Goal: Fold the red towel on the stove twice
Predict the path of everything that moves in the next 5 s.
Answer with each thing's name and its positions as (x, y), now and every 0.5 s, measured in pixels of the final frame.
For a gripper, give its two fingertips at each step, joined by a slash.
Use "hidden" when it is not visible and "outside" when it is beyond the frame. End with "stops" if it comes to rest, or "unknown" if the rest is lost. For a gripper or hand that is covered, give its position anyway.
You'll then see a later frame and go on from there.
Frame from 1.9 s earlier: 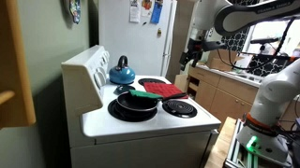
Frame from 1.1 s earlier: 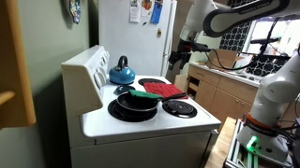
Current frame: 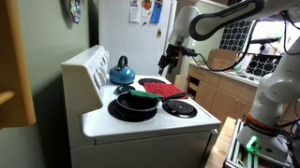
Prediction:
gripper: (169, 73)/(160, 74) (162, 81)/(154, 83) (160, 87)/(152, 91) (160, 88)/(153, 91) (157, 92)/(153, 94) (156, 93)/(153, 94) (158, 91)/(158, 91) (159, 90)/(159, 91) (162, 89)/(162, 89) (167, 86)/(166, 86) (168, 85)/(167, 85)

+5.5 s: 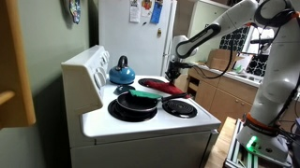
gripper: (172, 83)/(171, 83) (169, 83)/(169, 83) (170, 83)/(170, 83) (172, 84)/(170, 84) (174, 83)/(167, 83) (174, 84)/(165, 83) (180, 89)/(170, 88) (186, 90)/(177, 90) (188, 93)/(181, 93) (186, 94)/(185, 94) (187, 86)/(187, 87)

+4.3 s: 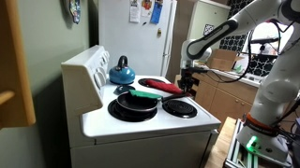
red towel: (167, 88) (168, 87) (169, 86) (168, 85) (166, 84) (165, 84) (163, 84) (162, 84) stops
gripper: (187, 94)/(183, 95) (186, 91)/(186, 92) (188, 83)/(187, 83) (186, 81)/(186, 81) (178, 78)/(178, 78) (172, 77)/(171, 77) (170, 77)/(169, 77) (163, 77)/(163, 77) (159, 78)/(158, 78) (157, 77)/(155, 78) (155, 74)/(152, 76)

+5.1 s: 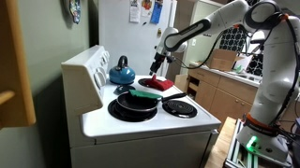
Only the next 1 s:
gripper: (155, 73)/(151, 75) (161, 70)/(156, 72) (172, 69)/(165, 70)

